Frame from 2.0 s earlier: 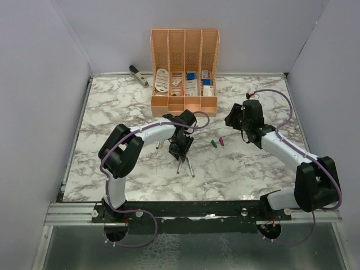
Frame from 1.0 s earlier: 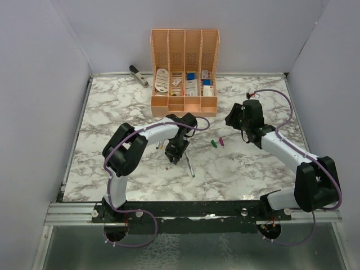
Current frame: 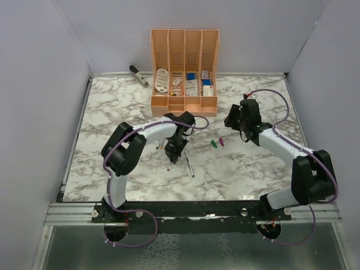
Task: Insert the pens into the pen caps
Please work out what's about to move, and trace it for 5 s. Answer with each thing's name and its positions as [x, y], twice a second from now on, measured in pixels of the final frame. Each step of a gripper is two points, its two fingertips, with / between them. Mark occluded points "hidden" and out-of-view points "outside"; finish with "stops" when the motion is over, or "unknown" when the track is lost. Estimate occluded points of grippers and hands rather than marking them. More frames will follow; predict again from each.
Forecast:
white pen with magenta end: [175, 159] [174, 147] hidden hidden hidden hidden [179, 123] [184, 124] [191, 122] [194, 121] [195, 121]
magenta pen cap: [221, 141] [221, 141] [221, 141] [221, 142] [222, 143] [222, 143] [219, 140] hidden [196, 97] stops
robot's left gripper: [173, 161]/[174, 162] [173, 144]/[174, 144] [176, 133]/[177, 134] [178, 130]/[180, 130] [179, 125]/[180, 126] [179, 124]/[180, 125] [179, 124]/[180, 125] [184, 127]/[185, 127] [193, 124]/[194, 125] [196, 124]/[196, 125] [196, 124]/[196, 124]
robot's right gripper: [226, 121]/[234, 123] [226, 132]/[233, 134] [218, 137]/[225, 137] [219, 137]/[226, 137] [221, 140]/[226, 140] [220, 141]/[223, 141] [220, 141]/[221, 141] [207, 106]/[209, 105] [198, 95]/[200, 95] stops

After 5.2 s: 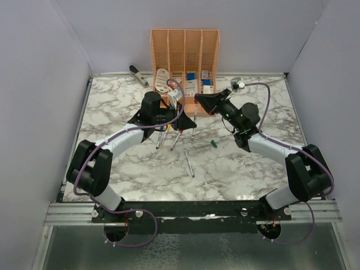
white pen with magenta end: [195, 121] [194, 120] [194, 120] [194, 119] [192, 116] [189, 113] [183, 114] [168, 128] [155, 131] [154, 134] [154, 134]
magenta pen cap: [196, 98] [196, 100] [196, 101] [194, 104] [192, 103] [188, 101] [183, 101] [173, 115] hidden [157, 124] [157, 124]
robot's left gripper: [196, 124]/[196, 124] [195, 123]/[195, 124] [194, 123]/[195, 123] [194, 121]/[195, 121] [193, 117]/[194, 118] [189, 115]/[190, 115] [183, 116]/[184, 116] [167, 130]/[169, 130] [154, 133]/[155, 133] [153, 136]/[155, 137] [151, 131]/[157, 132]
robot's right gripper: [196, 96]/[197, 95] [196, 97]/[197, 97] [195, 98]/[196, 98] [193, 103]/[194, 102] [192, 102]/[193, 101] [187, 102]/[188, 101] [185, 103]/[189, 102] [195, 90]/[200, 89] [209, 110]/[214, 109] [211, 124]/[217, 123] [210, 127]/[216, 126]

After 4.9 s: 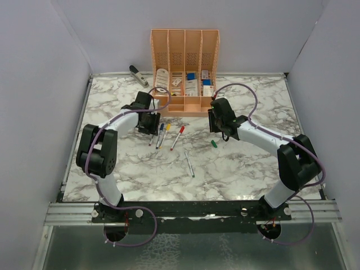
white pen with green end: [190, 164] [190, 164] [190, 164] [190, 164] [190, 164] [188, 164] [187, 164] [184, 163] [184, 163] [184, 163] [166, 170]
robot's left gripper: [150, 133]/[157, 134] [162, 131]/[168, 132] [181, 149]/[187, 151] [184, 161]/[191, 163] [185, 160]/[191, 163] [186, 161]/[191, 163] [184, 159]/[188, 162] [183, 161]/[184, 162] [182, 161]/[185, 162] [182, 161]/[185, 163] [166, 168]/[169, 170]
robot's right gripper: [211, 126]/[216, 125] [213, 135]/[218, 134] [213, 140]/[219, 139] [212, 140]/[217, 139] [212, 140]/[217, 139] [214, 137]/[219, 136] [215, 135]/[220, 134] [215, 135]/[221, 134] stops

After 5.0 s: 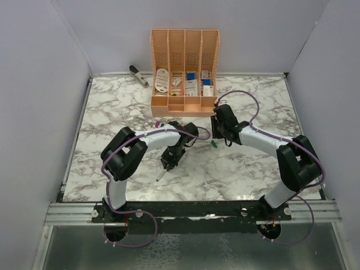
white pen with green end: [165, 170] [158, 175] [171, 157] [176, 142] [179, 132] [185, 126] [188, 124] [192, 124] [196, 124] [200, 121] [201, 121]
green pen cap: [214, 144] [214, 144] [214, 144] [214, 144] [214, 144] [214, 144] [215, 145] hidden hidden [206, 93] [205, 98]
robot's left gripper: [166, 169]/[168, 170] [158, 173]/[159, 174] [172, 156]/[173, 157] [178, 142]/[179, 142] [181, 130]/[182, 130] [186, 125]/[187, 125] [189, 122]/[189, 122] [191, 121]/[192, 121] [196, 123]/[197, 123] [201, 120]/[201, 121] [202, 120]/[202, 121]
robot's right gripper: [213, 133]/[219, 132] [213, 133]/[219, 132] [213, 132]/[218, 132] [212, 137]/[217, 136] [211, 140]/[216, 139] [212, 142]/[216, 141] [215, 144]/[216, 143] [214, 130]/[215, 130] [219, 84]/[220, 84] [206, 91]/[207, 90] [206, 96]/[206, 95]

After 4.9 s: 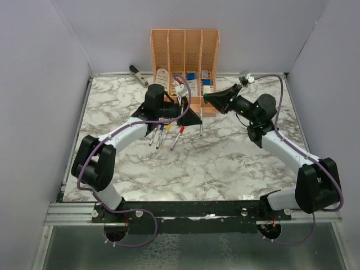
white pen with green end: [201, 121] [202, 121] [202, 121] [202, 121] [202, 120] [202, 118] [202, 117] [201, 115] [199, 116] [189, 121] [175, 128]
green pen cap: [205, 98] [204, 98] [202, 100] [201, 100] [201, 100] [201, 102] [200, 103] [200, 103] [197, 103] [188, 109] [178, 117]
robot's left gripper: [202, 120]/[202, 121] [202, 120]/[202, 121] [202, 120]/[203, 121] [203, 120]/[203, 121] [203, 118]/[203, 119] [203, 118]/[203, 118] [202, 115]/[202, 116] [201, 113]/[201, 113] [200, 112]/[200, 113] [190, 123]/[190, 123] [172, 130]/[173, 130]
robot's right gripper: [206, 96]/[206, 95] [205, 95]/[206, 95] [202, 97]/[202, 97] [202, 98]/[202, 97] [201, 98]/[202, 97] [201, 100]/[201, 99] [200, 102]/[200, 102] [200, 102]/[200, 101] [198, 102]/[199, 101] [198, 96]/[206, 91] [206, 90]/[215, 85]

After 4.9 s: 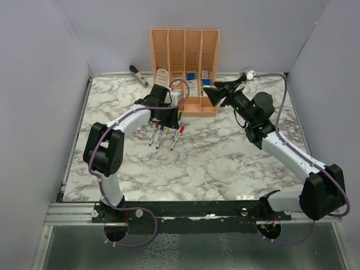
white pen with green end: [177, 127] [170, 130] [169, 134] stops
green pen cap: [180, 116] [174, 119] [174, 123] [175, 126] stops
robot's left gripper: [177, 127]/[178, 127] [168, 131]/[169, 131] [170, 135]/[170, 135] [171, 135]/[172, 135] [171, 136]/[173, 137] [172, 131]/[176, 131] [156, 114]/[165, 115] [109, 116]/[127, 112] [93, 134]/[108, 126] [93, 125]/[109, 119] [98, 122]/[115, 117]
robot's right gripper: [205, 88]/[214, 83] [207, 92]/[217, 88] [207, 93]/[217, 89] [207, 93]/[217, 89] [207, 94]/[217, 90] [208, 93]/[218, 90] [231, 94]/[242, 96] [257, 105]/[267, 110] [273, 119]/[282, 127] stops

